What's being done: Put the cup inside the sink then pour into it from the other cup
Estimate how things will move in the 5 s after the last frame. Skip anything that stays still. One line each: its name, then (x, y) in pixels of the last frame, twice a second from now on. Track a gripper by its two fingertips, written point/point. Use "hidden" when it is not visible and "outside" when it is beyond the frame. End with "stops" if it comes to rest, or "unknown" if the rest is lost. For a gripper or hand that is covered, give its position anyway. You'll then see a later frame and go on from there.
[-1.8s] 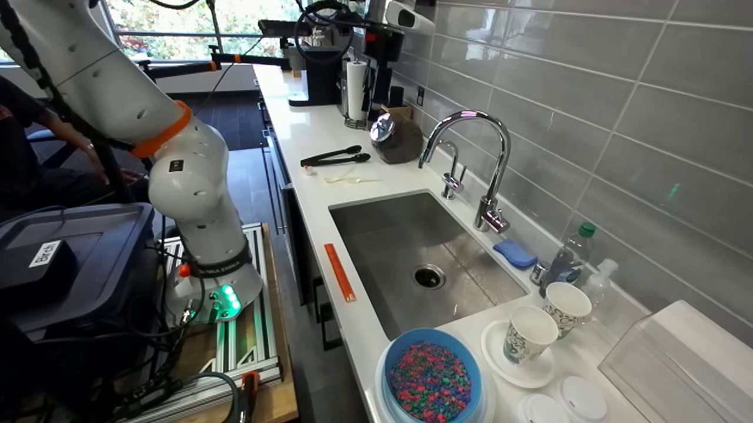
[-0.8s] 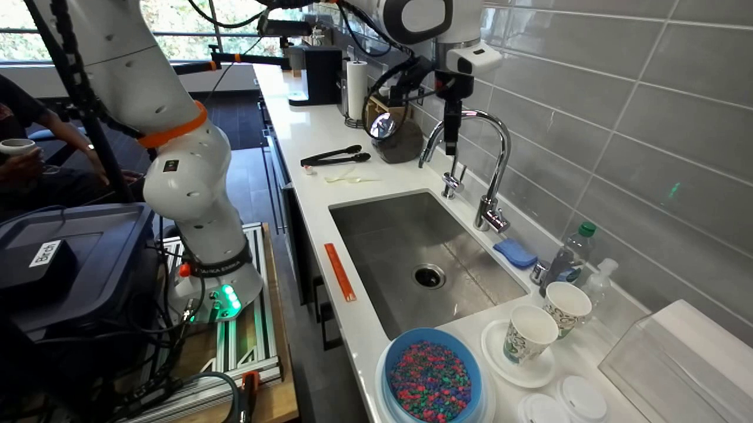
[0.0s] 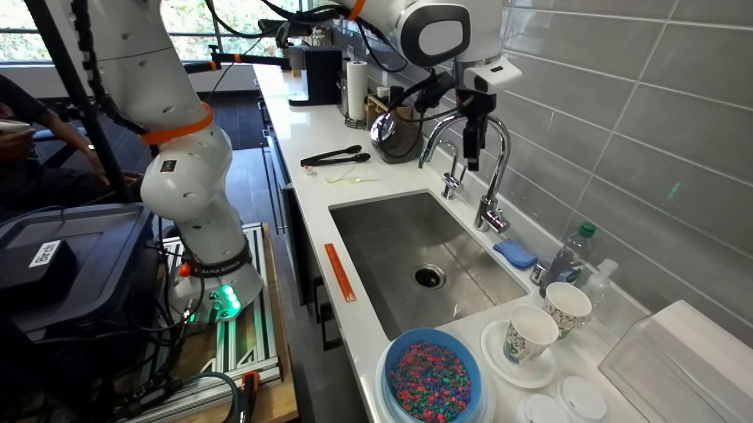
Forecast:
gripper: (475, 171)/(480, 150) (525, 208)/(530, 185) (548, 237)/(548, 212) (549, 236)/(549, 211) (549, 237)/(549, 212) (583, 256)/(571, 229) (595, 281)/(568, 254) (598, 283)/(569, 256) (599, 284)/(570, 257) (591, 305)/(564, 274) (585, 320)/(559, 288)

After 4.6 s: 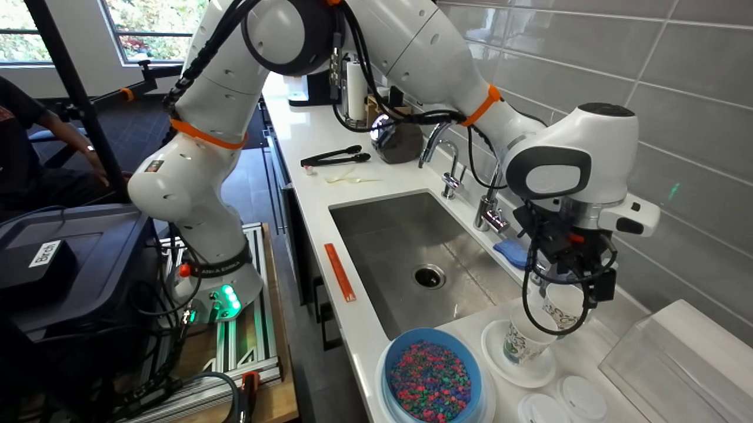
patterned paper cup: (565, 309) (565, 309) (565, 309) (565, 309) (565, 311) (566, 312) (573, 313) (583, 304) (570, 272) (546, 256) (512, 254)
gripper: (588, 308)/(562, 276) (585, 324)/(560, 291) (581, 338)/(559, 303) (574, 339)/(561, 313) (568, 330)/(565, 324) (569, 320)/(568, 319) (579, 319)/(579, 317) (596, 311)/(595, 310) (592, 280)/(591, 279) (566, 268)/(565, 267) (529, 257)/(527, 256)

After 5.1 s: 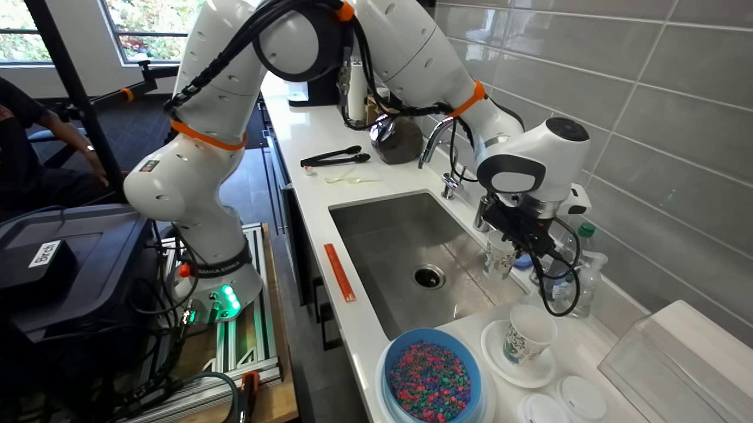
patterned paper cup: (502, 254) (480, 259) (477, 254) (474, 248) (468, 245) (461, 253) (457, 273) (454, 286) stops
gripper: (517, 257)/(516, 256) (494, 263)/(493, 262) (496, 263)/(495, 262) (493, 250)/(493, 249) (480, 249)/(479, 248) (479, 256)/(478, 256) (471, 281)/(471, 280) (466, 290)/(465, 290) (466, 289)/(465, 288) (468, 293)/(464, 288) (474, 298)/(459, 280)

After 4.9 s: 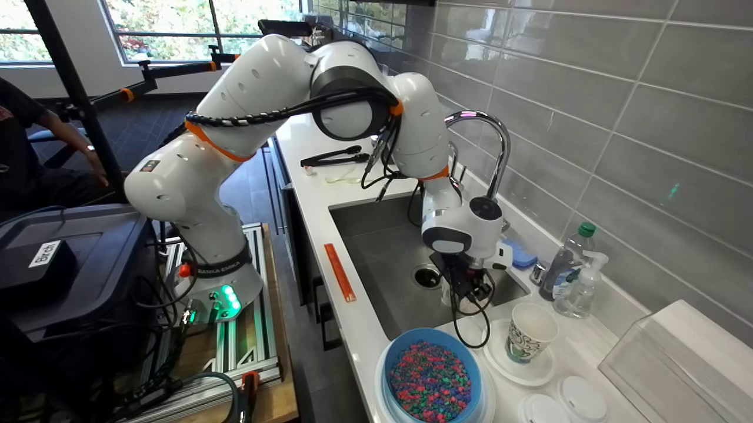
gripper: (473, 298)/(460, 281) (477, 295)/(458, 272) (472, 277)/(453, 254) (482, 267)/(462, 242) (523, 273)/(500, 246) (541, 308)/(518, 277) (533, 331)/(510, 296) (544, 349)/(520, 313) (550, 363)/(527, 325) (550, 366)/(535, 339) (543, 349)/(541, 346)

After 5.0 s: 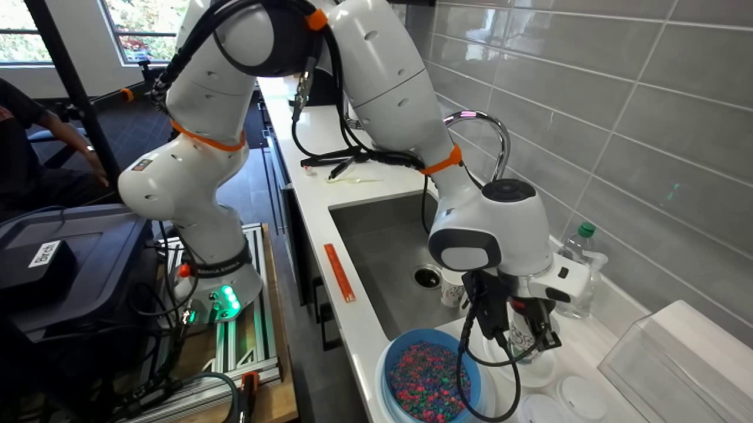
patterned paper cup: (529, 330) (530, 314) (514, 282) (489, 273) (470, 270) (461, 273) stops
gripper: (543, 349)/(541, 346) (547, 326)/(546, 324) (530, 281)/(529, 280) (505, 267)/(503, 266) (486, 267)/(485, 266) (477, 268)/(476, 268) stops

